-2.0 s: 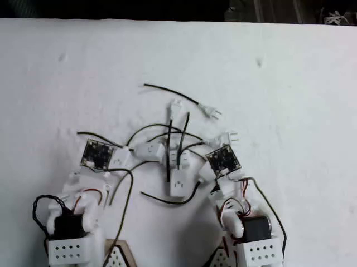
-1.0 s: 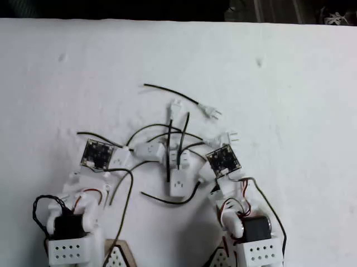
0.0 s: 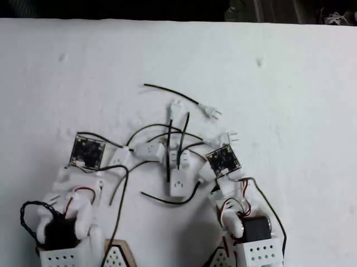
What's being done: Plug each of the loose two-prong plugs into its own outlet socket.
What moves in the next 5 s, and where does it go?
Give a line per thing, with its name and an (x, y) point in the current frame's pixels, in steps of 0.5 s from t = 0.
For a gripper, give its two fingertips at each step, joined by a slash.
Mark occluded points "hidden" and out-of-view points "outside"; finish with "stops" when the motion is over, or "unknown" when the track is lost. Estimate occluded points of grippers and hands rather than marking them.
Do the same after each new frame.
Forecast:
white outlet socket with black cord: (119, 160) (119, 160) (119, 160) (119, 160) (119, 160) (119, 160) (119, 160) (116, 158) (107, 151) (101, 145) (101, 145)
left gripper: (86, 165)/(90, 166) (69, 149)/(72, 150) (69, 153)/(73, 154) (81, 152)/(92, 149) (96, 156)/(109, 154) (115, 157)/(127, 161) (123, 159)/(132, 163) (123, 155)/(123, 164) (103, 143)/(103, 151) (91, 135)/(90, 142) (109, 145)/(110, 152)
right gripper: (213, 186)/(218, 182) (213, 186)/(218, 182) (210, 187)/(215, 184) (198, 194)/(203, 190) (212, 185)/(218, 182) (224, 183)/(230, 180) (224, 183)/(230, 180) (221, 187)/(226, 184) stops

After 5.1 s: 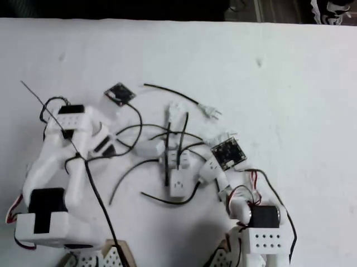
white outlet socket with black cord: (102, 145) (100, 140) (103, 142) (109, 142) (115, 141) (119, 143) (114, 151) (110, 153) (109, 153) (110, 153) (113, 152)
left gripper: (113, 147)/(114, 154) (109, 139)/(106, 149) (108, 133)/(104, 151) (114, 136)/(109, 153) (122, 140)/(116, 155) (127, 144)/(121, 156) (119, 144)/(116, 150) (111, 137)/(108, 141) (104, 139)/(103, 151) (101, 141)/(102, 163) (106, 141)/(106, 167)

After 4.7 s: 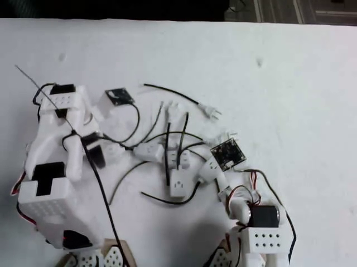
white outlet socket with black cord: (110, 153) (114, 152) (119, 150) (120, 151) stops
left gripper: (102, 141)/(102, 167) (109, 141)/(109, 166) (117, 140)/(116, 164) (114, 141)/(112, 162) (109, 143)/(106, 158) (102, 151)/(102, 161) (97, 169)/(104, 173) (96, 173)/(105, 176) stops
right gripper: (221, 187)/(226, 184) (221, 187)/(226, 184) (221, 187)/(226, 184) (223, 186)/(229, 183) (225, 185)/(231, 181) (231, 176)/(237, 172) (230, 146)/(238, 140) (207, 107)/(218, 100) (197, 106)/(211, 96) (204, 109)/(218, 99) (198, 120)/(211, 106)

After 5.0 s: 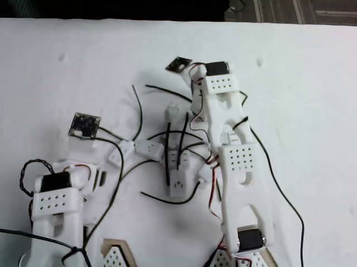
white two-prong plug with black cord: hidden hidden hidden hidden hidden hidden (224, 143) (236, 146) hidden hidden hidden
right gripper: (198, 120)/(211, 106) (203, 121)/(213, 110) (207, 122)/(215, 114) (209, 123)/(215, 116) (208, 124)/(214, 117) (207, 124)/(212, 118) (215, 137)/(220, 131) (233, 150)/(238, 143) (227, 149)/(235, 141) (214, 147)/(221, 139) (214, 144)/(219, 137)

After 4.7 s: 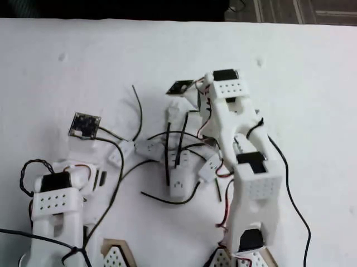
white two-prong plug with black cord: (215, 146) (219, 140) (223, 134) (228, 128) (244, 150) (242, 151) (242, 151) hidden hidden hidden hidden
left gripper: (96, 173)/(105, 176) (96, 173)/(105, 176) (96, 173)/(105, 176) (96, 173)/(105, 176) (96, 173)/(105, 176) (96, 173)/(105, 176) (95, 170)/(105, 173) (90, 154)/(106, 154) (84, 138)/(106, 136) (101, 132)/(124, 131) (106, 132)/(128, 136)
right gripper: (211, 147)/(216, 140) (215, 142)/(221, 135) (220, 137)/(225, 130) (225, 132)/(229, 125) (240, 152)/(244, 145) (236, 152)/(241, 146) (232, 152)/(237, 145) (214, 148)/(219, 141) (195, 144)/(201, 138) (158, 157)/(164, 151) (148, 162)/(154, 156)

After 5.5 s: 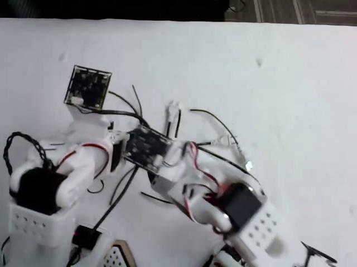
white two-prong plug with black cord: hidden (178, 169) (162, 168) (156, 173) hidden hidden hidden hidden hidden hidden hidden
left gripper: (103, 130)/(128, 135) (91, 133)/(120, 137) (101, 140)/(129, 148) (118, 146)/(143, 159) (97, 141)/(123, 149) (57, 143)/(84, 140) (37, 156)/(61, 149) (35, 159)/(59, 152) stops
right gripper: (153, 157)/(158, 151) (160, 159)/(167, 152) (148, 162)/(155, 154) (137, 170)/(144, 157) (138, 166)/(144, 155) (131, 157)/(137, 150) (117, 152)/(123, 146) (115, 154)/(121, 147) stops

